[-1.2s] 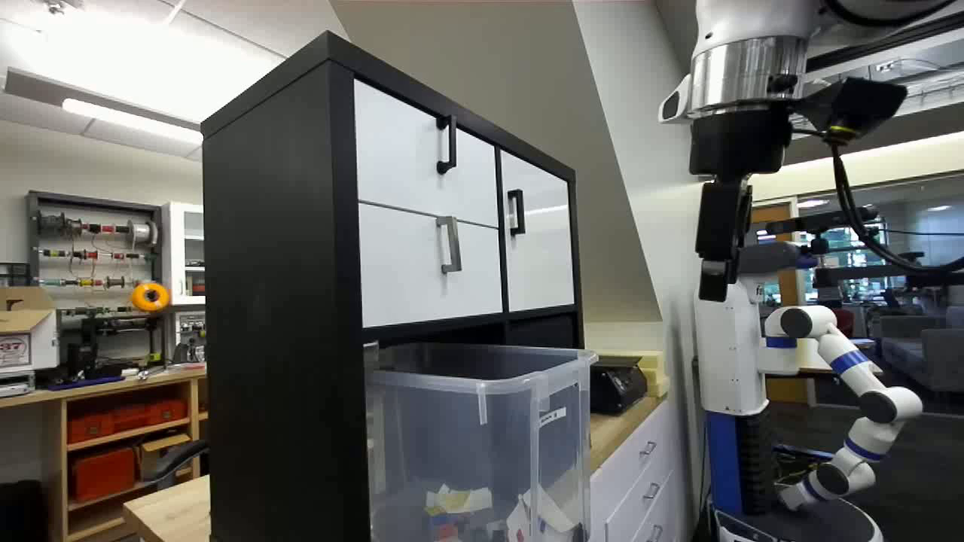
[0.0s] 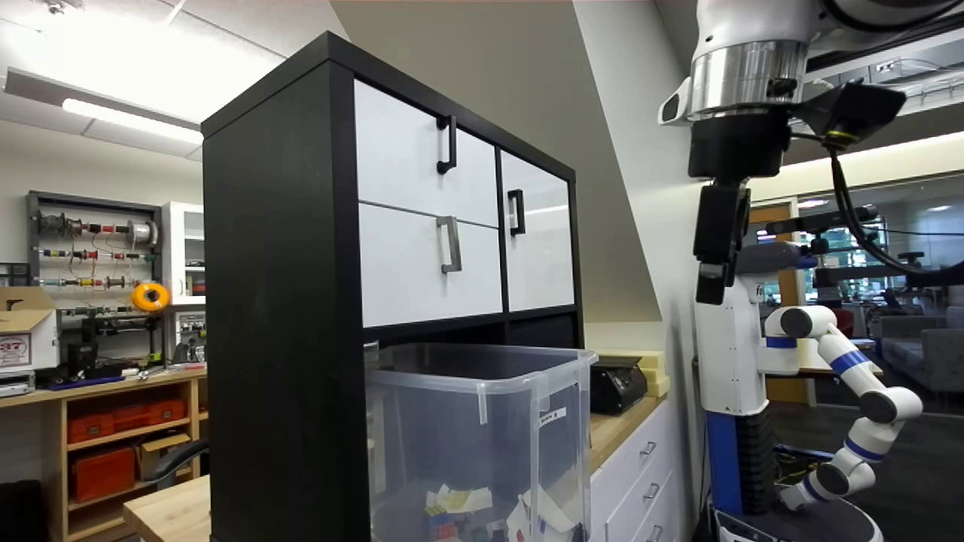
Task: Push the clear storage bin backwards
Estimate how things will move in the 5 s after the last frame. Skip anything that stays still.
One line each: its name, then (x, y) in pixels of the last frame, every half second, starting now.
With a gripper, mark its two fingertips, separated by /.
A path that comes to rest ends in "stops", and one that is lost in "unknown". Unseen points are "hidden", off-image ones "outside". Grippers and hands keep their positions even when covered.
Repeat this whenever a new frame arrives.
clear plastic storage bin: (461, 455) (461, 455) (461, 455) (461, 455) (461, 455) (454, 454) (447, 453) (432, 449) (416, 446) (404, 443) (404, 443)
black robot gripper: (708, 303)/(715, 300) (689, 360)/(697, 353) (659, 392)/(669, 382) (623, 410)/(635, 400) (587, 429)/(601, 417) (565, 420)/(578, 410) (542, 411)/(554, 402) (515, 410)/(527, 401) (488, 409)/(501, 401) (466, 409)/(479, 401) (474, 415)/(488, 406)

